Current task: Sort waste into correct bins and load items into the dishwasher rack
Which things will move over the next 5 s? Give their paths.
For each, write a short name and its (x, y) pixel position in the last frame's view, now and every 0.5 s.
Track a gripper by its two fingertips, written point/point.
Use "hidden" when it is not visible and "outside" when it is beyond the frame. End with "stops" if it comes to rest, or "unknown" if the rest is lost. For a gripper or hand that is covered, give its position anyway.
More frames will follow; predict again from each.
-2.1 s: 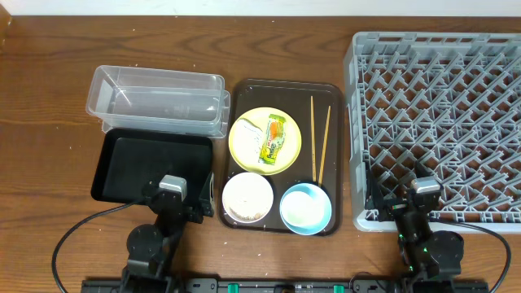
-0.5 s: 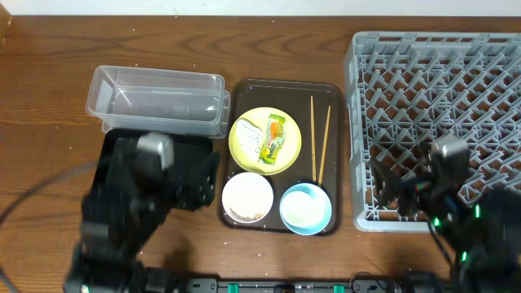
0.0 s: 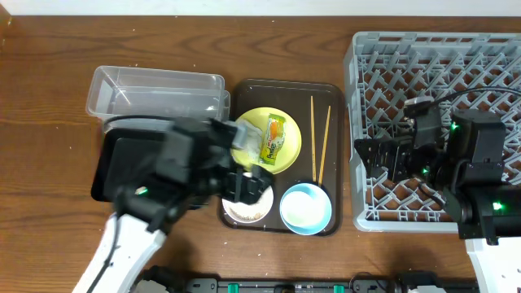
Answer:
white cup: (301, 208) (301, 208) (303, 204) (279, 169) (328, 154) (395, 145) (435, 151) (432, 180) stops
robot's left gripper: (242, 170)/(274, 180) (278, 199)/(301, 211) (288, 197)/(289, 197) (254, 157)/(255, 157) (261, 165)/(261, 165) (255, 160)/(264, 164) (249, 156)/(264, 158) (241, 162)/(260, 160) (245, 169)/(267, 170) (250, 185)/(279, 195) (256, 185)/(277, 189)
robot's right gripper: (355, 142)/(394, 136) (355, 141)/(393, 136) (355, 141)/(393, 136) (315, 164)/(330, 132) (277, 189)/(280, 161) (318, 156)/(331, 140) (445, 164)/(466, 181) (424, 175)/(445, 190) (404, 158)/(434, 177) (368, 139)/(396, 138) (364, 142)/(391, 141)

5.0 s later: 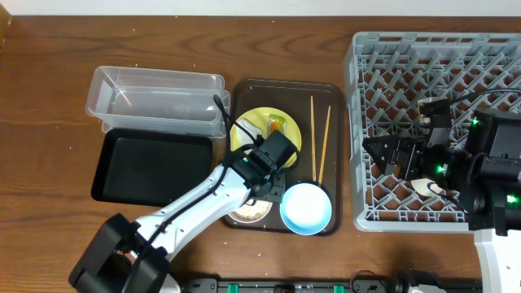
pale pink bowl: (247, 197) (244, 188) (243, 181) (198, 162) (183, 151) (190, 156) (196, 160) (214, 171) (241, 188) (248, 186) (247, 188)
rice and food scraps: (247, 201) (244, 192) (243, 185) (193, 171) (175, 175) (173, 173) stops
robot's left gripper: (256, 185)/(277, 189) (265, 191)/(267, 191) (265, 177)/(266, 177) (205, 155)/(206, 155) (178, 141)/(178, 140) (176, 141)/(176, 141) (182, 143)/(182, 143) (225, 176)/(226, 175) (261, 188)/(266, 189) (268, 181)/(288, 184) (262, 160)/(284, 168)

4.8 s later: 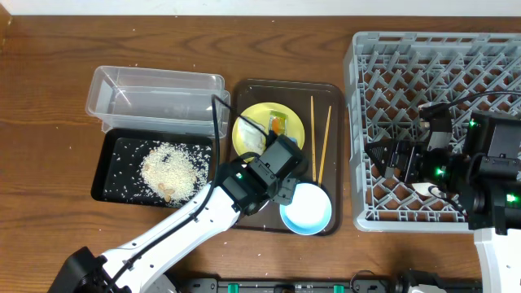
green and orange snack wrapper: (274, 137) (274, 137) (274, 137) (255, 119) (199, 100) (167, 111) (167, 111) (167, 111) (163, 111) stops
crumpled white napkin: (251, 136) hidden hidden (251, 136) (251, 136) (251, 136) (251, 136) hidden (177, 107) stops
robot's left gripper: (269, 175)/(291, 182) (258, 136)/(279, 142) (272, 136)/(290, 142) (275, 137)/(276, 137) (192, 85)/(214, 84) (249, 121)/(270, 126) (252, 141)/(254, 142) (215, 85)/(217, 85) (197, 109)/(223, 110) (276, 171)/(299, 179) (281, 197)/(302, 205)

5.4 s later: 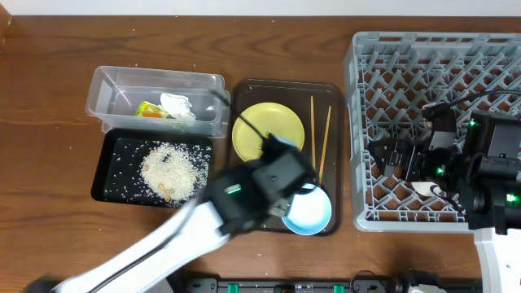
pale pink bowl: hidden (247, 188) (247, 188) (247, 188) (247, 188) (247, 188) (247, 188) (247, 188) (247, 188) (244, 189) (290, 158)
robot's left gripper: (250, 176)/(282, 187) (195, 169)/(240, 181) (174, 139)/(226, 151) (152, 143)/(198, 149) (149, 168)/(192, 173) (162, 172)/(201, 177) stops
robot's right gripper: (369, 145)/(406, 147) (370, 144)/(407, 145) (370, 144)/(407, 145) (370, 144)/(407, 145) (370, 144)/(407, 145) (370, 144)/(407, 145) (370, 144)/(407, 145) (361, 128)/(396, 127) (271, 175)/(300, 161) (256, 182)/(260, 180) (319, 129)/(319, 129)

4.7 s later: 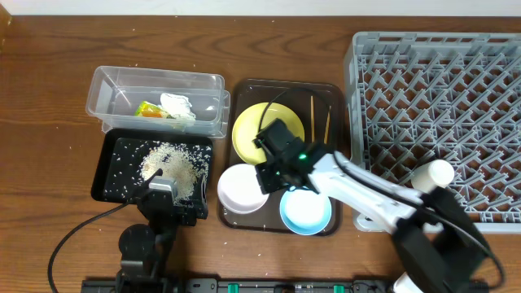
pale pink bowl: (243, 189) (333, 141) (441, 100) (465, 98) (431, 101) (416, 104) stops
light blue bowl: (305, 209) (305, 209) (305, 209) (305, 209) (305, 209) (305, 209) (310, 209) (315, 208) (312, 205) (335, 181) (468, 83)
robot's right gripper: (263, 178)/(263, 178) (407, 108)/(407, 108) (501, 93)/(501, 93) (474, 96)/(474, 96) (414, 97)/(441, 90) (310, 141)/(339, 126) (310, 212)/(327, 205) (314, 205)/(331, 199) (317, 191)/(329, 184) (332, 170)/(332, 170) (488, 79)/(488, 79)

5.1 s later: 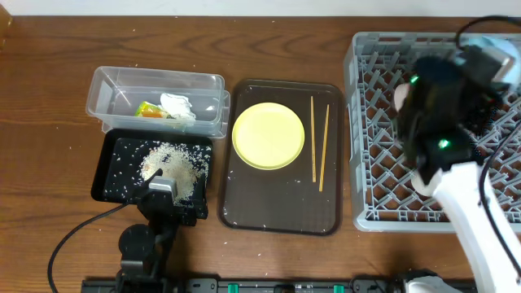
light blue bowl: (495, 63) (495, 99) (458, 110) (444, 128) stops
yellow plate: (268, 136) (268, 136) (268, 136) (268, 136) (268, 136) (264, 148) (315, 128) (405, 81) (470, 46) (444, 55) (444, 55)
robot's right gripper: (513, 87)/(513, 87) (506, 101)/(506, 101) (440, 93)/(471, 91) (373, 92)/(403, 86) (285, 157)/(302, 155) (292, 160)/(292, 160) (355, 98)/(355, 98) (500, 55)/(500, 55) (483, 50)/(483, 50) (450, 47)/(485, 49) (321, 93)/(353, 73)

